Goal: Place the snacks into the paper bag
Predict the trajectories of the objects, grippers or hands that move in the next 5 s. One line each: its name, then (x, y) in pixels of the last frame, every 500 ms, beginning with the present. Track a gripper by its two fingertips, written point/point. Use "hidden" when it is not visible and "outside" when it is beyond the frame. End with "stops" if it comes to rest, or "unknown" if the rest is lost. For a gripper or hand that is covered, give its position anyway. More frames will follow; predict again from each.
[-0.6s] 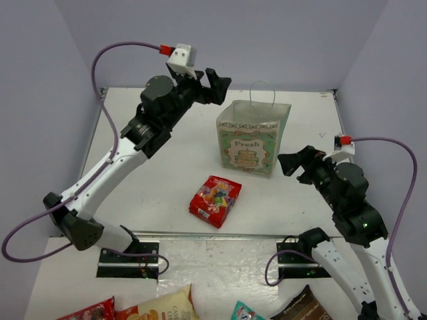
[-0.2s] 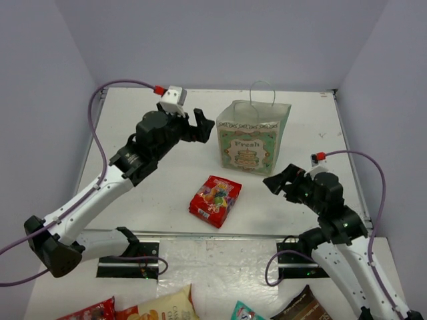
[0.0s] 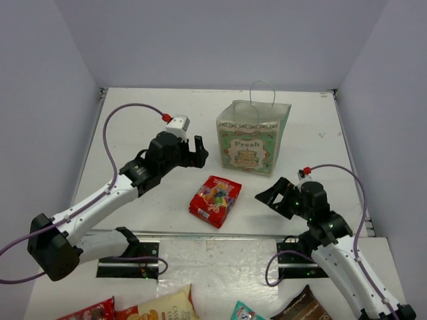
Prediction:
red snack packet: (216, 201) (216, 201) (216, 201) (216, 201) (218, 201) (225, 202) (234, 203) (247, 176) (259, 134) (268, 100) (264, 98)
robot's left gripper: (185, 149)/(207, 153) (174, 180)/(194, 178) (184, 185)/(201, 183) (190, 191)/(205, 189) (203, 196)/(216, 196) (212, 200)/(224, 202) (211, 190)/(224, 194) (201, 176)/(215, 180) (200, 180)/(214, 184) (198, 182)/(212, 187) (198, 182)/(212, 187)
robot's right gripper: (256, 196)/(269, 205) (238, 202)/(250, 212) (229, 209)/(241, 221) (228, 200)/(239, 213) (223, 201)/(233, 213) (228, 207)/(229, 207) (236, 207)/(237, 207) (256, 190)/(256, 190) (269, 144)/(270, 144) (276, 96)/(276, 96) (273, 78)/(273, 78)

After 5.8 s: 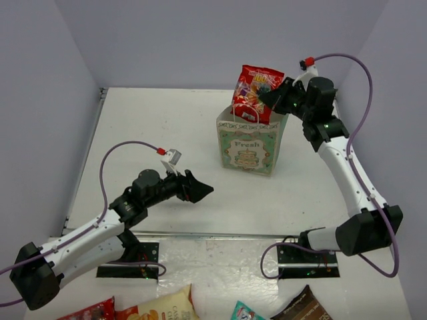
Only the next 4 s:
red snack packet: (256, 94) (255, 96) (254, 97) (259, 118) (251, 140) stops
robot's left gripper: (199, 183)/(212, 188) (199, 183)/(213, 189) (199, 183)/(212, 189) (198, 184)/(212, 189) (199, 184)/(212, 190) (199, 184)/(212, 190) (198, 184)/(212, 190) (182, 172)/(200, 177) (159, 167)/(179, 171)
robot's right gripper: (262, 95)/(262, 95) (261, 101)/(261, 101) (257, 96)/(258, 96) (263, 123)/(264, 123) (259, 136)/(262, 136) (253, 133)/(264, 133) (264, 125)/(285, 126) (283, 148)/(305, 151) (286, 168)/(305, 174)

